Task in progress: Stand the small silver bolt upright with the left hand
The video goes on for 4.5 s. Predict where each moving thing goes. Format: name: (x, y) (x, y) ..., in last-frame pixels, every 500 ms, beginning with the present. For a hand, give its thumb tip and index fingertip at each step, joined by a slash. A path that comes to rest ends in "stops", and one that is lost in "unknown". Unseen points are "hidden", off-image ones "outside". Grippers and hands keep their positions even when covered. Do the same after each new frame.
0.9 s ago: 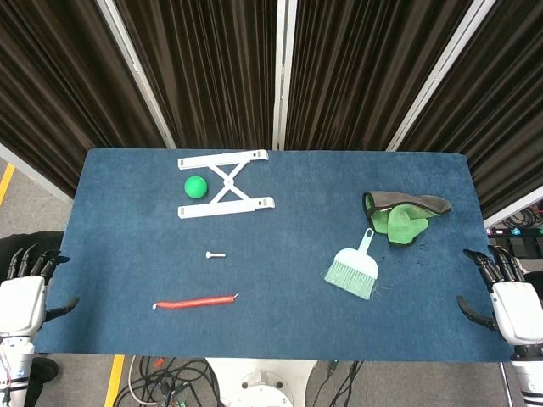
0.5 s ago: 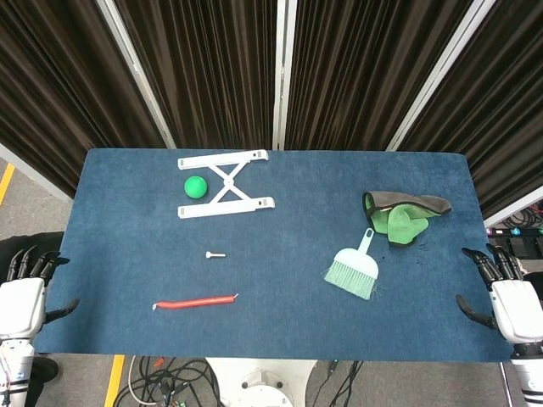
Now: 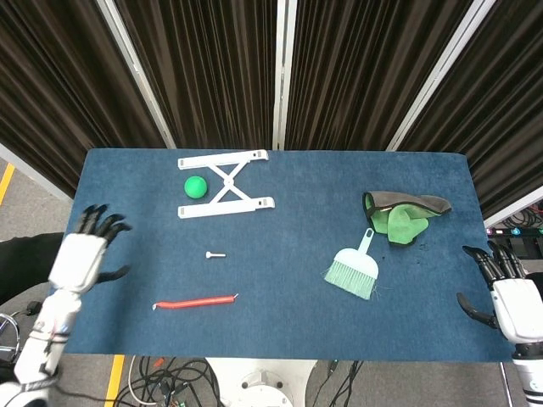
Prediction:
left hand: (130, 266)/(132, 228) (204, 248)/(208, 227) (209, 258)/(215, 240) (214, 264)/(221, 252) (216, 264)/(221, 256) (219, 261)/(222, 253) (217, 256)/(219, 248) (214, 254)/(216, 247) (210, 257)/(215, 231) (118, 254)/(110, 214)
right hand: (458, 293)/(462, 247) (458, 293)/(463, 246) (461, 293)/(465, 246) (462, 293)/(467, 247) (464, 294)/(468, 248) (464, 294)/(469, 248) (463, 294)/(467, 248) (462, 295)/(467, 248) (463, 293)/(467, 246) (468, 288)/(473, 241)

